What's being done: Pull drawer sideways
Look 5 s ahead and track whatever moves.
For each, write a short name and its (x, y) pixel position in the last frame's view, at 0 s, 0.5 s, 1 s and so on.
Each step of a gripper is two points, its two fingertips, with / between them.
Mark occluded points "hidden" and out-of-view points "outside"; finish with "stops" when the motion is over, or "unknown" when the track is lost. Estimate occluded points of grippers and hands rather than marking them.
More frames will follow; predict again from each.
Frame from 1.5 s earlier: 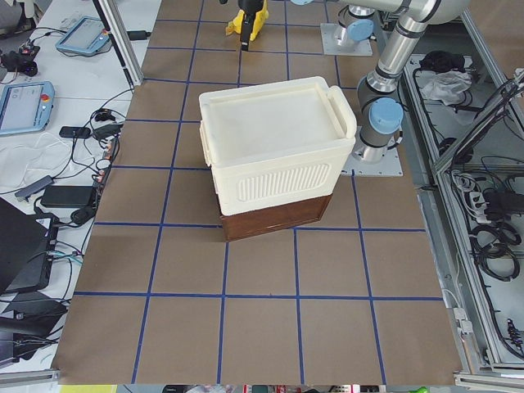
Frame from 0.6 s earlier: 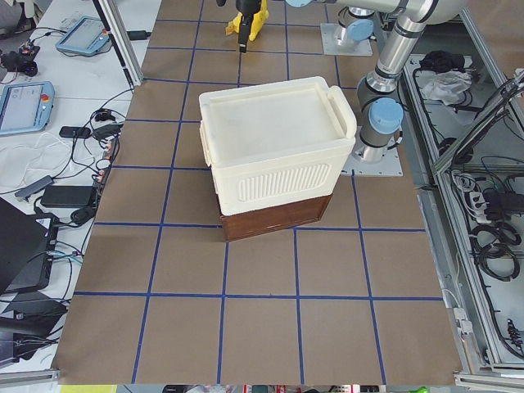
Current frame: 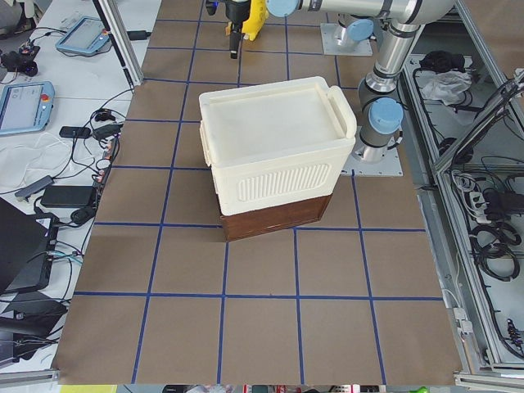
black robot gripper: (233, 58)/(234, 55) (237, 81)/(238, 77) (241, 102)/(241, 98) (245, 113)/(245, 108) (247, 119)/(246, 114) (248, 124)/(247, 119) (249, 127)/(248, 123) (249, 129)/(248, 125) (249, 131)/(248, 126) stops

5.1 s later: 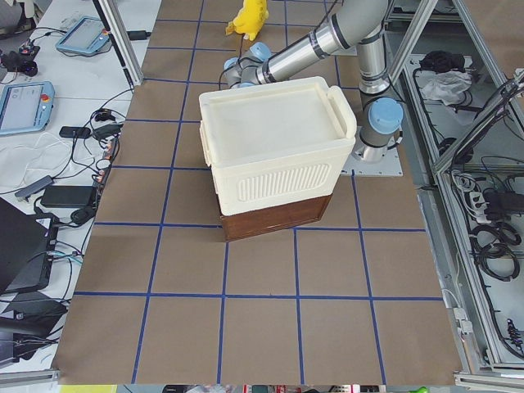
black robot gripper: (250, 133)/(248, 129) (250, 133)/(248, 129) (250, 133)/(248, 129) (249, 132)/(247, 129) (247, 131)/(246, 128) (248, 130)/(246, 126) (248, 128)/(246, 125) (247, 125)/(245, 122) (245, 122)/(244, 119) (244, 120)/(243, 117) (243, 118)/(242, 115)

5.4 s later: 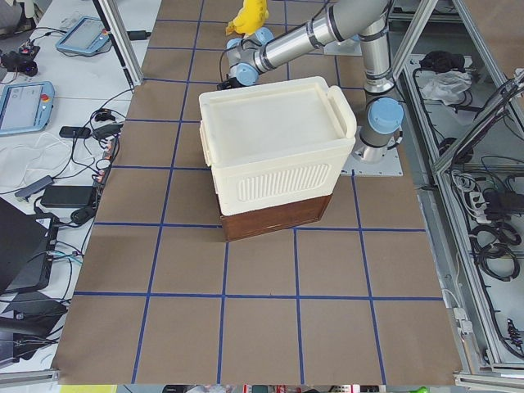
black robot gripper: (242, 117)/(242, 114) (241, 116)/(240, 113) (240, 115)/(239, 111) (240, 115)/(239, 110) (240, 114)/(239, 109) (242, 96)/(242, 90) (245, 76)/(246, 68) (248, 55)/(250, 47) (250, 52)/(252, 43) stops

